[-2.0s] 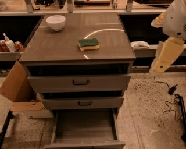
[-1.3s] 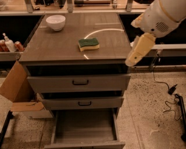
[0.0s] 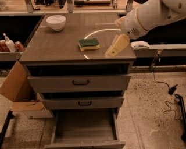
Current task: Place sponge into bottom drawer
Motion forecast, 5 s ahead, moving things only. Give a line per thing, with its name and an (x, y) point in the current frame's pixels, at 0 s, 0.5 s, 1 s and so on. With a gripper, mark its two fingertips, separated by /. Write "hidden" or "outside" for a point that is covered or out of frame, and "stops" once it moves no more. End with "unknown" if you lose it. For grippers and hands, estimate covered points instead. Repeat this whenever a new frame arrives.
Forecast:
green and yellow sponge: (89, 45) (89, 45) (89, 45) (89, 45) (89, 45) (88, 45) (86, 46) (85, 44) (84, 46) (84, 51) (86, 57)
robot gripper: (107, 56)/(115, 23) (97, 53)/(106, 23) (91, 51)/(101, 25) (88, 51)/(98, 28) (86, 52)/(96, 31) (85, 52)/(93, 34) (85, 50)/(90, 39) (84, 48)/(88, 37) (84, 50)/(86, 39) (86, 55)/(86, 43) (87, 61)/(89, 48)

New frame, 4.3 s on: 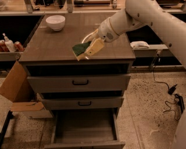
green and yellow sponge: (84, 50) (85, 55) (89, 67) (91, 78) (90, 81) (90, 91) (90, 94) (91, 100) (93, 106) (93, 108) (95, 113)
robot gripper: (86, 54)/(86, 42) (86, 58)/(88, 46) (90, 71)/(92, 58) (92, 83)/(95, 70) (90, 86)/(93, 73) (90, 96)/(93, 84) (90, 99)/(93, 87) (91, 106)/(94, 94) (93, 112)/(97, 101) (93, 114)/(97, 103) (95, 118)/(98, 108)

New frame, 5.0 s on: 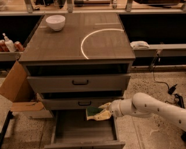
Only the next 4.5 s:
green and yellow sponge: (95, 113) (95, 118) (94, 119) (95, 120) (96, 122) (95, 123) (95, 123) (94, 123) (94, 123) (99, 130)
robot gripper: (95, 118)/(98, 108) (95, 123)/(98, 113) (94, 123)/(97, 113) (95, 125)/(98, 115) (95, 126)/(99, 117) (95, 127)/(98, 118) (94, 127)/(98, 118) (94, 127)/(97, 119) (94, 127)/(98, 119) (95, 129)/(98, 121)

